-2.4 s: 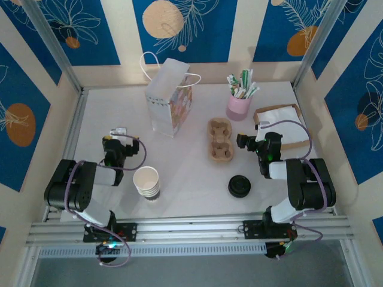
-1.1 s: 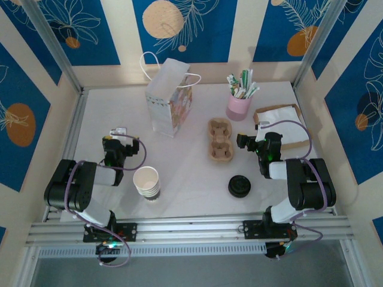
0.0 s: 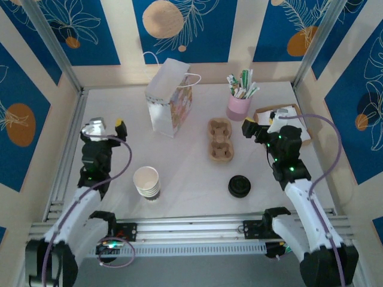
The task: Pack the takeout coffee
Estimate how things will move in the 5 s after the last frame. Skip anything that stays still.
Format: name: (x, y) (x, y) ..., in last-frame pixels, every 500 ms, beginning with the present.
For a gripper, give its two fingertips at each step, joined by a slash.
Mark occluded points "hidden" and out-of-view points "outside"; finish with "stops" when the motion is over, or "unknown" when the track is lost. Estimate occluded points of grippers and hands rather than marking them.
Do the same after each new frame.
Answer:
robot's left gripper: (93, 124)/(117, 120) (88, 134)/(109, 128) (98, 158)/(118, 149) (98, 175)/(113, 165) (106, 187)/(114, 181) (124, 190)/(129, 187) (128, 191)/(132, 187) (130, 190)/(134, 186) stops
robot's right gripper: (248, 119)/(269, 120) (257, 127)/(278, 131) (240, 131)/(255, 135) (202, 150)/(216, 147) (163, 163)/(175, 157) (149, 170)/(156, 166) (151, 172)/(157, 168) (153, 172)/(157, 170) (155, 171)/(156, 171) stops

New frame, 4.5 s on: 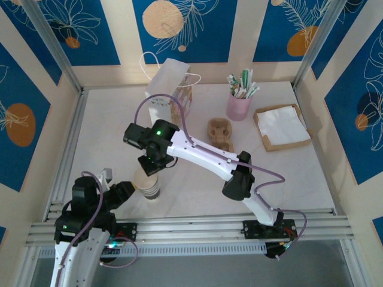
paper coffee cup: (147, 181) (147, 179) (146, 177) (146, 168) (146, 160) (183, 155) (202, 167) (197, 170) stops
robot's left gripper: (132, 189)/(136, 186) (132, 189)/(136, 185) (131, 189)/(137, 184) (120, 188)/(131, 181) (110, 179)/(126, 173) (118, 150)/(133, 146) (141, 133)/(154, 130) (160, 145)/(175, 146) (168, 150)/(184, 154) (175, 152)/(191, 160) (191, 159)/(208, 172)
robot's right gripper: (155, 170)/(155, 170) (155, 169)/(156, 169) (155, 166)/(156, 166) (154, 163)/(155, 163) (159, 151)/(160, 150) (197, 148)/(197, 148) (215, 161)/(215, 161) (208, 164)/(209, 163) (205, 165)/(208, 165) (204, 163)/(219, 161) (225, 171)/(248, 172)

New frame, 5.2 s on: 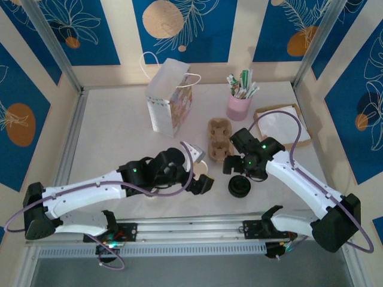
black cup lid: (239, 185) (239, 185) (239, 185) (240, 185) (240, 185) (240, 185) (238, 180) (235, 174) (218, 169) (199, 166) (196, 167)
robot's left gripper: (195, 164)/(212, 179) (195, 169)/(212, 184) (193, 170)/(210, 185) (193, 170)/(210, 185) (193, 170)/(210, 185) (193, 170)/(210, 185) (193, 170)/(210, 185) (181, 161)/(200, 173) (151, 147)/(171, 152) (144, 154)/(162, 158) (142, 157)/(161, 160)
robot's right gripper: (230, 170)/(253, 173) (232, 179)/(253, 183) (230, 181)/(251, 185) (231, 181)/(249, 185) (232, 182)/(250, 186) (233, 182)/(250, 186) (235, 182)/(252, 187) (230, 172)/(247, 176) (207, 164)/(224, 163) (191, 165)/(207, 161) (188, 168)/(205, 164)

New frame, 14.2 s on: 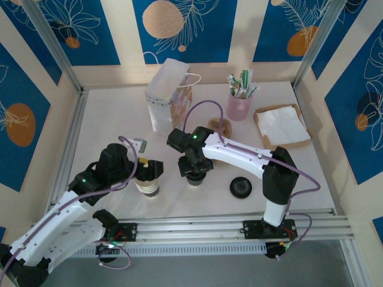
robot's left gripper: (148, 160)/(163, 164) (148, 160)/(163, 164) (147, 160)/(163, 164) (148, 161)/(163, 164) (148, 160)/(163, 164) (148, 160)/(163, 163) (149, 160)/(164, 163) (159, 156)/(169, 158) (160, 155)/(169, 157) stops
robot's right gripper: (188, 174)/(204, 170) (188, 174)/(205, 169) (186, 174)/(206, 168) (187, 173)/(206, 167) (193, 175)/(199, 173) (194, 177)/(198, 176) (192, 176)/(198, 174) (187, 165)/(193, 163) (186, 166)/(192, 164) stops

